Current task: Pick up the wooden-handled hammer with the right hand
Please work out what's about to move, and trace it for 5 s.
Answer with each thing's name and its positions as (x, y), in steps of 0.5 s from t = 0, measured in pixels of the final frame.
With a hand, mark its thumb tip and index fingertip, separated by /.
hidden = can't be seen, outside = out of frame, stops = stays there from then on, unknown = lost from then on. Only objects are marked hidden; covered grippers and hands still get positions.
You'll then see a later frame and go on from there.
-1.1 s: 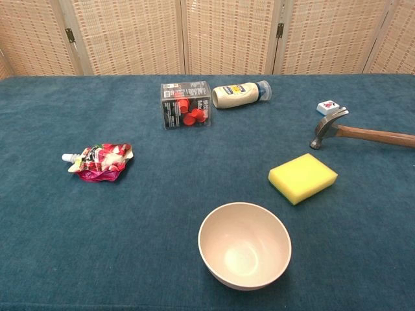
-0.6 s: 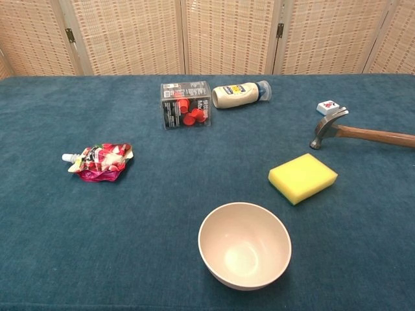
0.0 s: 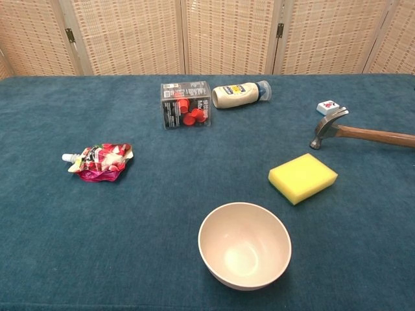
wooden-handled claw hammer: (366, 133) (366, 133) (366, 133) (366, 133) (366, 133) (367, 133) (367, 130) (365, 118) (355, 115) (341, 132) (347, 145)
five-fingered robot hand: outside (396, 132)/(372, 94) (364, 137)/(347, 109) (352, 144)/(339, 126) (351, 143)/(346, 139) (351, 141)/(341, 139) (353, 139)/(343, 137) (353, 129)/(340, 125) (345, 131)/(329, 125) (333, 152)/(313, 144) (340, 164)/(319, 157)

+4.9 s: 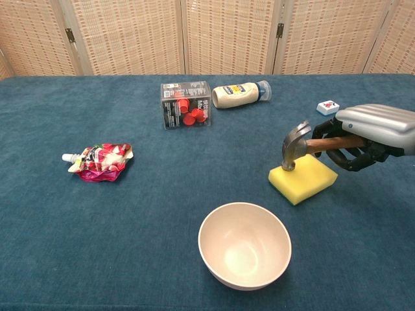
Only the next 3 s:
wooden-handled claw hammer: (346, 143) (350, 154) (351, 128) (352, 137) (340, 119) (307, 122) (311, 114)
five-fingered robot hand: (339, 162)/(318, 155) (344, 174)/(322, 167) (344, 145)/(322, 139) (345, 155)/(323, 148) (329, 135)/(310, 128) (289, 136)/(274, 123) (287, 131)/(270, 93)

